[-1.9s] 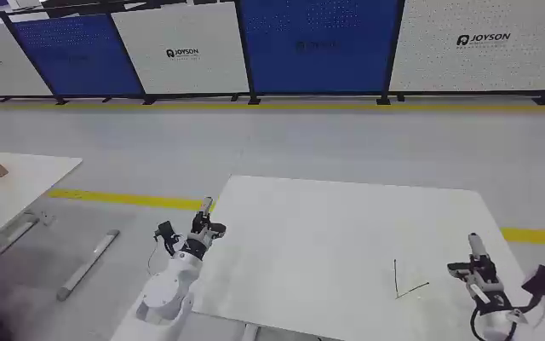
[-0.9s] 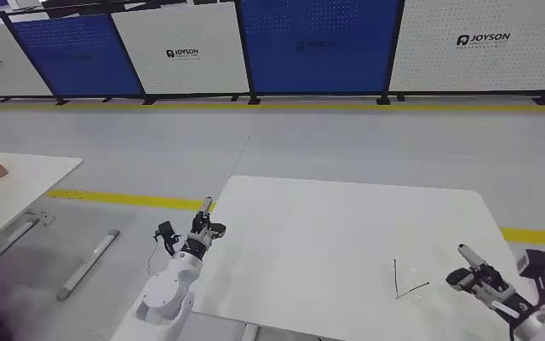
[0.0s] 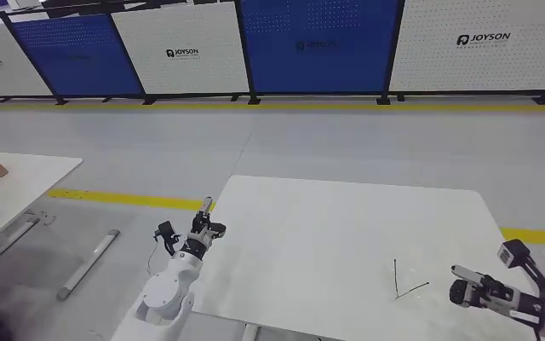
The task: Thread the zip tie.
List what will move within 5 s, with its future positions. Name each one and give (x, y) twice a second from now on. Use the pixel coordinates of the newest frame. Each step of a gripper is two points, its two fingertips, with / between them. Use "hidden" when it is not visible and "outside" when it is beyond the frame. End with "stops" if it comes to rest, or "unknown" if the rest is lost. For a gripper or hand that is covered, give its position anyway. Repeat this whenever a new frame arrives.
robot's right gripper: (453, 268)/(449, 291) (444, 273)/(450, 296) (436, 274)/(446, 292) (425, 272)/(439, 288) (424, 271)/(437, 288) (418, 268)/(433, 286) (420, 272)/(434, 288) (421, 276)/(429, 286) (420, 278)/(425, 285) (420, 277)/(424, 283) (424, 279)/(424, 279)

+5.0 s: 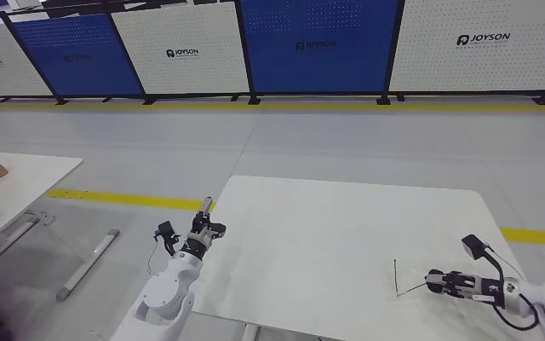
black zip tie: (414, 288) (422, 280) (414, 275) (407, 270) (405, 269) (405, 264) (393, 261) (381, 259) (380, 258) (366, 256) (355, 260)
robot's left gripper: (219, 224)/(208, 195) (219, 224)/(208, 195) (219, 224)/(208, 195) (219, 224)/(208, 195) (239, 229)/(238, 204) (255, 238)/(267, 220) (290, 258)/(302, 235) (290, 258)/(303, 235) (304, 268)/(317, 243) (314, 258)/(320, 234) (324, 259)/(333, 233)
robot's right gripper: (424, 279)/(424, 279) (436, 271)/(436, 271) (428, 268)/(428, 268) (423, 264)/(423, 264) (423, 264)/(423, 264) (423, 263)/(423, 264) (397, 255)/(397, 255) (397, 255)/(397, 255) (397, 255)/(397, 255) (384, 249)/(384, 249) (370, 257)/(370, 257)

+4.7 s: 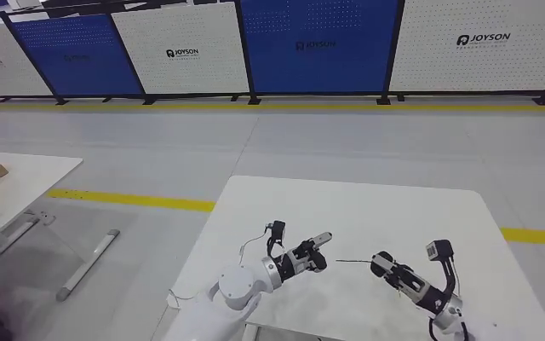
black zip tie: (355, 261) (355, 260) (347, 247) stops
robot's left gripper: (322, 257)/(330, 232) (327, 259)/(333, 232) (336, 255)/(337, 227) (340, 257)/(340, 228) (341, 253)/(341, 224) (346, 249)/(340, 224) (347, 251)/(346, 231) (352, 246)/(352, 238) (355, 248)/(355, 243) (355, 245)/(355, 245) (353, 242)/(353, 242)
robot's right gripper: (371, 256)/(371, 256) (371, 256)/(371, 256) (363, 246)/(363, 246) (363, 246)/(363, 246) (363, 246)/(363, 246) (363, 246)/(363, 246) (363, 246)/(363, 246) (363, 246)/(363, 246) (363, 246)/(363, 246) (363, 246)/(363, 246) (374, 243)/(370, 249)

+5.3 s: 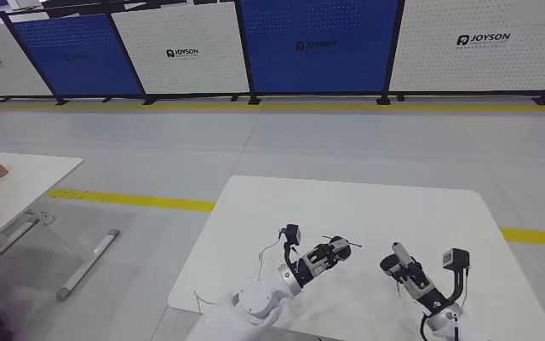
black zip tie: (342, 241) (342, 241) (342, 240) (341, 239) (343, 238) (345, 238) (344, 237) (345, 236) (342, 239) (348, 245) (359, 247)
robot's left gripper: (348, 239)/(348, 239) (348, 239)/(348, 239) (348, 239)/(348, 239) (348, 230)/(348, 229) (346, 229)/(346, 228) (352, 235)/(352, 235) (352, 240)/(352, 240) (356, 231)/(356, 231) (344, 237)/(344, 237) (357, 245)/(357, 245) (368, 241)/(368, 241)
robot's right gripper: (394, 244)/(384, 257) (394, 245)/(384, 258) (423, 262)/(412, 271) stops

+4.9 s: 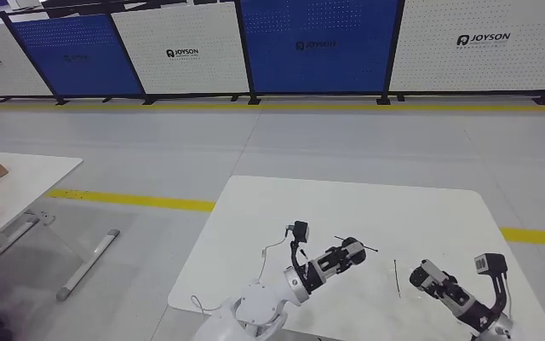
black zip tie: (356, 244) (369, 260) (366, 262) (369, 262) (360, 265) stops
robot's left gripper: (363, 242)/(363, 242) (378, 259)/(378, 259) (373, 260)/(374, 260) (376, 261)/(376, 261) (368, 264)/(368, 264) stops
robot's right gripper: (423, 262)/(412, 271) (423, 262)/(412, 271) (423, 262)/(412, 271) (423, 262)/(412, 271) (423, 262)/(412, 271) (423, 262)/(412, 271) (417, 261)/(425, 266) (421, 258)/(446, 268) (424, 274)/(470, 269) (416, 282)/(463, 270) (411, 286)/(449, 267)

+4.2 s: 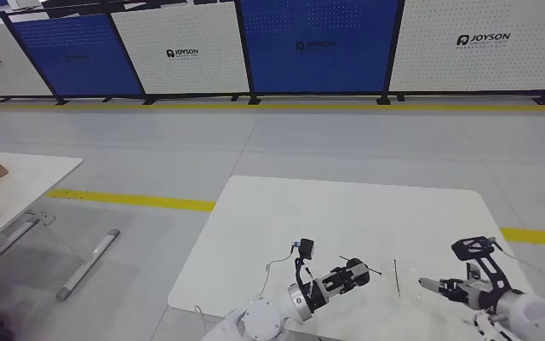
robot's right gripper: (419, 282)/(466, 273) (416, 282)/(463, 271) (406, 285)/(443, 266) (393, 283)/(426, 262) (381, 296)/(411, 268) (382, 295)/(411, 270) (382, 286)/(415, 274) (390, 280)/(411, 277) (388, 278)/(408, 278) (387, 277)/(405, 278) (389, 278)/(400, 279)

